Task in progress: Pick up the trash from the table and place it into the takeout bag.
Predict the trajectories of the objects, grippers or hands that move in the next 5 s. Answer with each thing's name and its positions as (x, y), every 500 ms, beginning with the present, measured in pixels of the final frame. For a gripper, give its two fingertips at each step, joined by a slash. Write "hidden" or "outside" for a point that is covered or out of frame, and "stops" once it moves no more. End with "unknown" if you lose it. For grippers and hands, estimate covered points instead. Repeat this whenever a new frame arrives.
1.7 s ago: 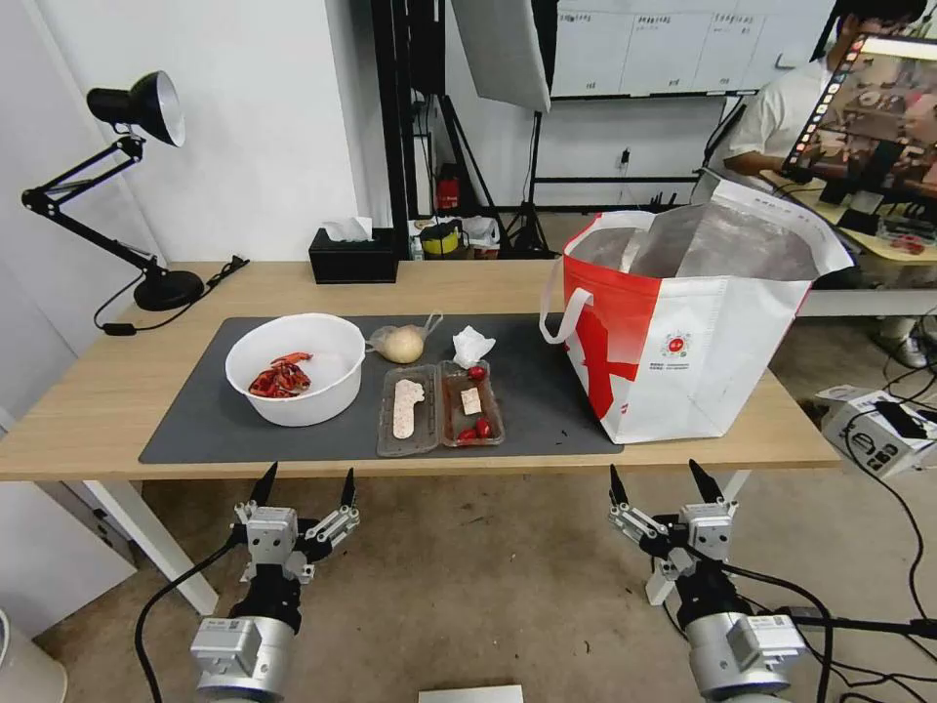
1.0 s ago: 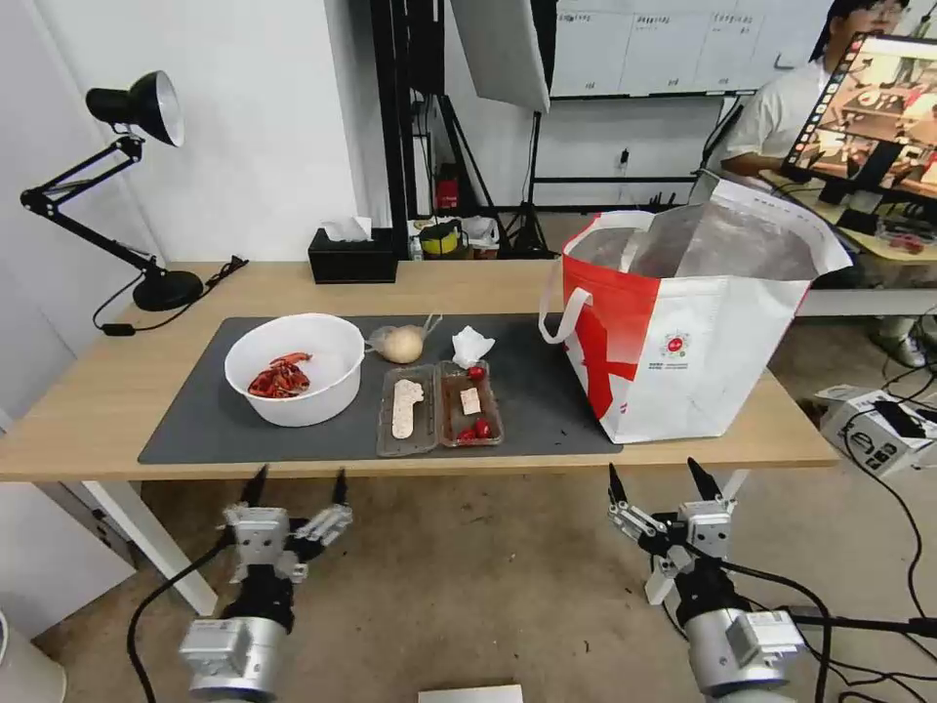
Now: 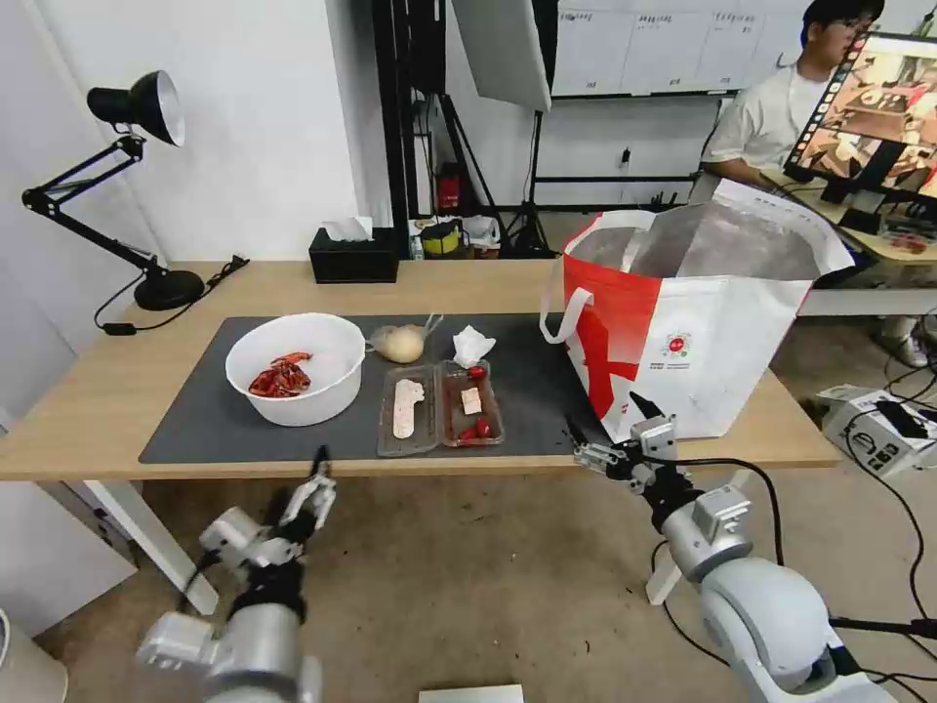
clear plastic clamshell food box: (441, 409) (441, 409) (441, 409) (441, 409) (441, 409) (439, 406) (447, 402) (461, 398) stops
robot's left gripper: (305, 491)/(337, 444) (334, 474)/(360, 428) (383, 467)/(412, 428) (415, 459)/(444, 421) (430, 459)/(459, 423) (425, 450)/(452, 413) (401, 423)/(425, 384) (416, 404)/(442, 367) (452, 407)/(488, 377) (434, 368)/(479, 390) (472, 404)/(484, 416)
robot's right gripper: (631, 398)/(566, 420) (620, 405)/(556, 429) (622, 410)/(558, 434) (625, 414)/(561, 437) (628, 417)/(565, 439) (628, 422)/(566, 444) (625, 424)/(563, 446) (627, 424)/(565, 446) (637, 424)/(575, 445) (635, 426)/(573, 446) (631, 429)/(570, 449)

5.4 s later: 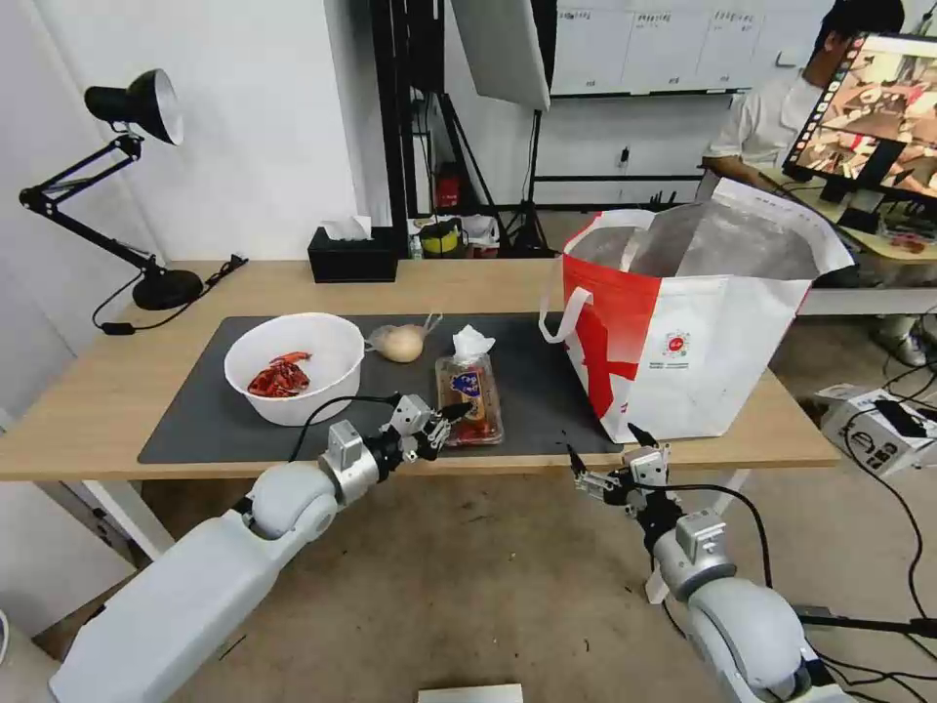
clear plastic clamshell food box: (468, 400) (468, 400) (468, 400) (468, 400) (468, 400) (468, 400) (465, 400) (458, 401) (458, 395) (467, 363) (610, 192)
robot's left gripper: (471, 405)/(471, 405) (474, 409)/(474, 409) (472, 411)/(472, 412) (471, 410)/(471, 410) (474, 408)/(474, 408) (475, 407)/(475, 407) (477, 407)/(477, 407) (468, 406)/(468, 406) (426, 396)/(426, 396) (364, 420)/(395, 437) (306, 431)/(363, 458)
robot's right gripper: (632, 428)/(570, 449) (604, 404)/(549, 404) (542, 378)/(500, 363) (517, 379)/(475, 360) (498, 393)/(455, 373) (484, 400)/(441, 381) (477, 398)/(446, 384) (468, 396)/(461, 393) (465, 386)/(464, 386) (475, 333)/(474, 333) (608, 159)/(608, 159)

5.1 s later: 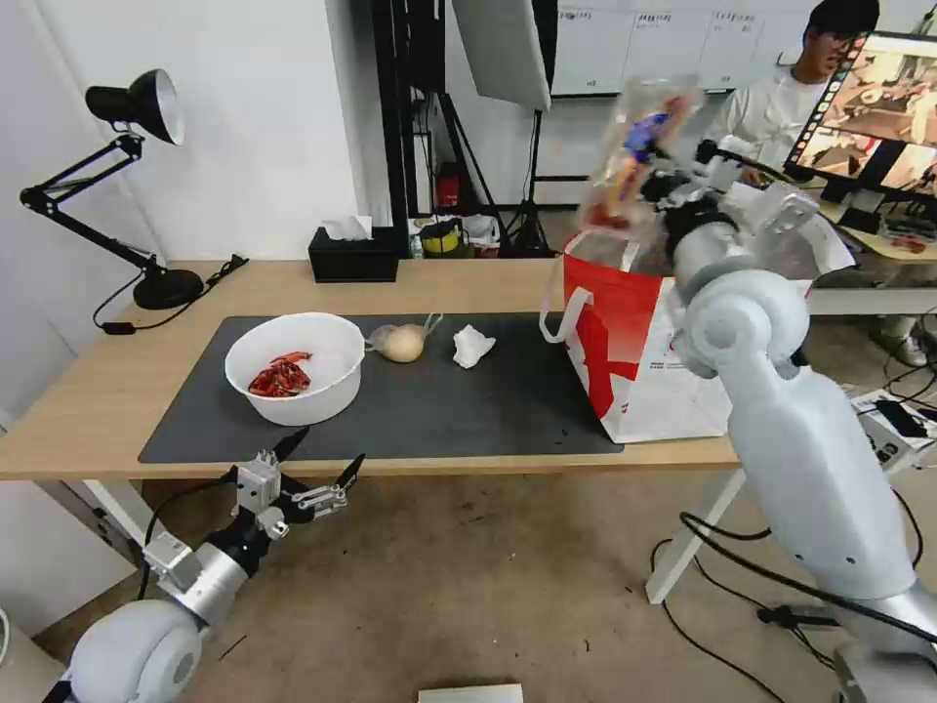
clear plastic clamshell food box: (638, 158) (669, 211) hidden hidden hidden hidden hidden hidden hidden hidden hidden
robot's left gripper: (305, 431)/(363, 458) (316, 431)/(372, 459) (321, 434)/(377, 462) (319, 434)/(374, 462) (305, 432)/(362, 459) (279, 441)/(337, 468) (269, 453)/(328, 477) (269, 457)/(329, 481) (274, 458)/(332, 482) (275, 455)/(334, 479) (267, 455)/(327, 477)
robot's right gripper: (639, 148)/(639, 148) (681, 199)/(680, 199) (684, 234)/(666, 227) (692, 243)/(639, 224) (612, 243)/(548, 257) (593, 345)/(533, 378) (595, 415)/(536, 441) (593, 417)/(533, 442) (591, 418)/(532, 442) (534, 388)/(478, 410) (490, 346)/(434, 362)

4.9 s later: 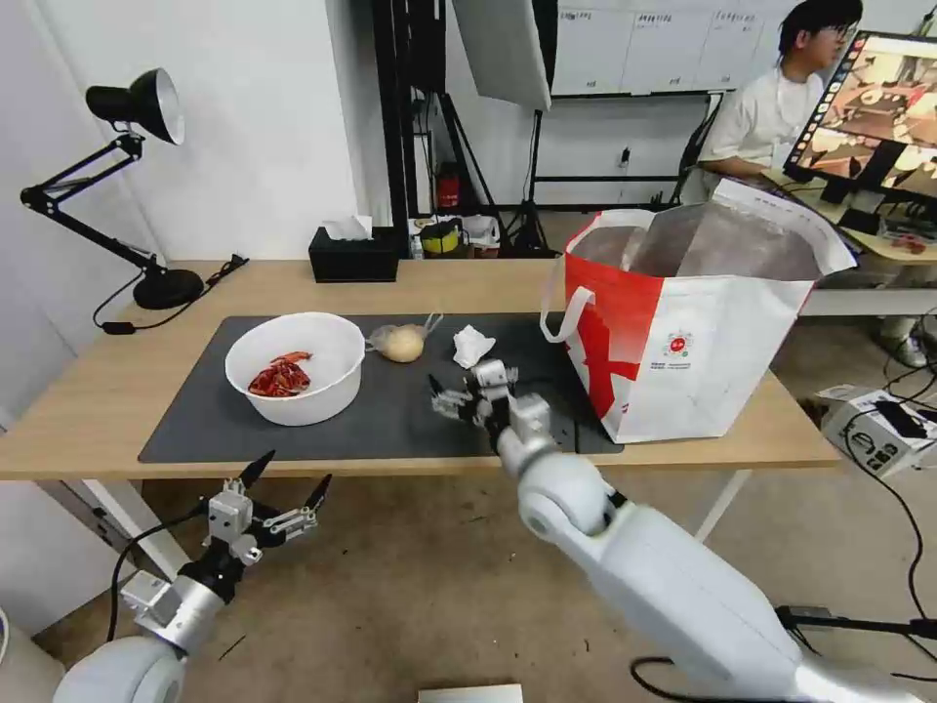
crumpled white tissue: (471, 346) (471, 346) (471, 346) (468, 345) (467, 335) (473, 309) (591, 216) (668, 183) (679, 198) (691, 209) (685, 209)
robot's right gripper: (488, 359)/(432, 378) (498, 329)/(444, 342) (497, 335)/(447, 346) (486, 341)/(446, 349) (477, 346)/(464, 349) (466, 317)/(466, 317) (595, 209)/(595, 209) (673, 197)/(670, 197) (690, 198)/(647, 199) (703, 211)/(630, 214) (706, 207)/(631, 215)

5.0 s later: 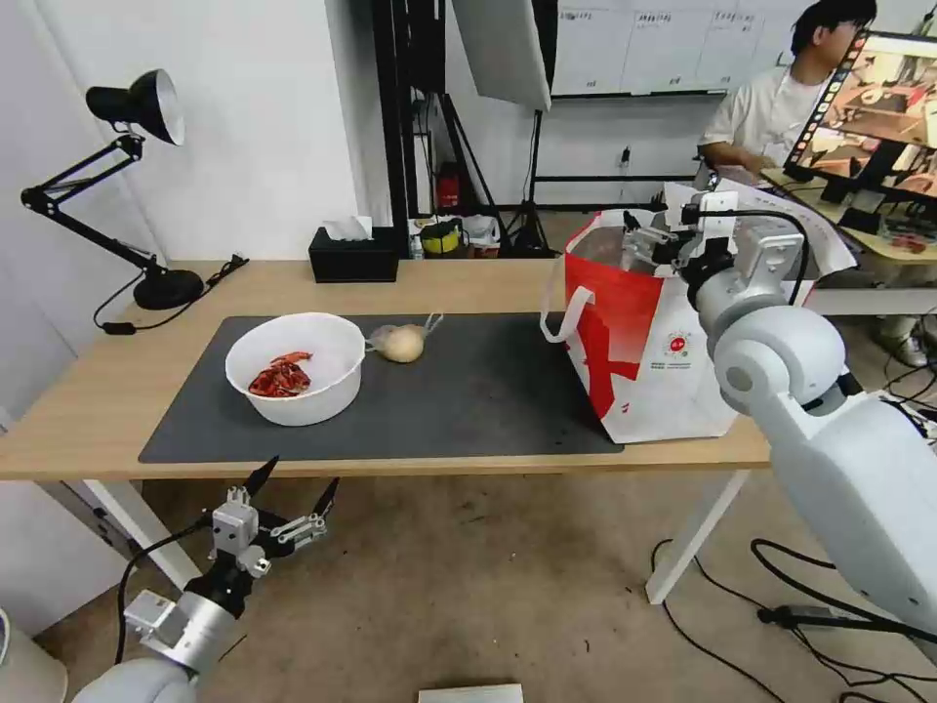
robot's left gripper: (274, 462)/(337, 482) (273, 462)/(336, 483) (268, 461)/(333, 481) (260, 461)/(325, 480) (254, 475)/(320, 494) (254, 480)/(321, 499) (256, 482)/(322, 501) (259, 483)/(324, 502) (255, 486)/(320, 504) (250, 485)/(316, 503) (245, 484)/(312, 501)
robot's right gripper: (706, 207)/(631, 215) (711, 167)/(634, 198) (689, 185)/(614, 205) (633, 269)/(562, 284) (626, 407)/(557, 420) (617, 453)/(550, 465) (609, 459)/(543, 471) (563, 416)/(502, 433) (481, 343)/(426, 359) (437, 320)/(388, 336) (432, 321)/(385, 337)

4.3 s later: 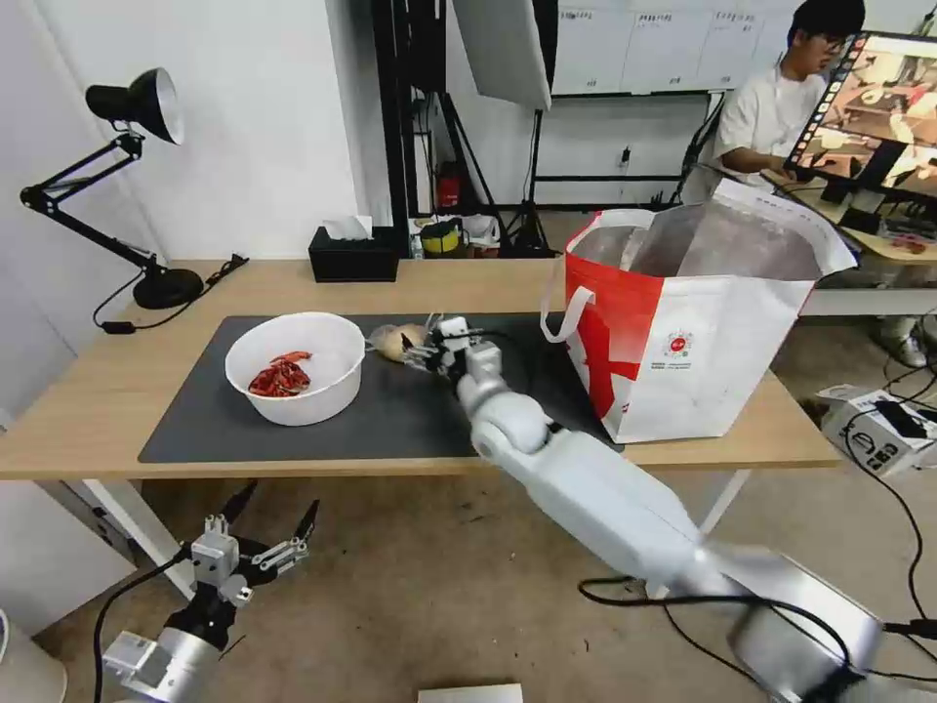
bun in a clear plastic bag: (401, 343) (401, 343) (401, 343) (402, 340) (406, 334) (464, 333) (562, 277) (680, 199) (693, 204) hidden hidden
robot's right gripper: (453, 321)/(402, 336) (429, 318)/(380, 333) (428, 328)/(383, 347) (427, 338)/(396, 351) (419, 340)/(412, 343) (465, 333)/(461, 335) (554, 286)/(549, 288) (694, 218)/(688, 218) (698, 225)/(684, 225) (714, 220)/(659, 221) (734, 219)/(656, 221)

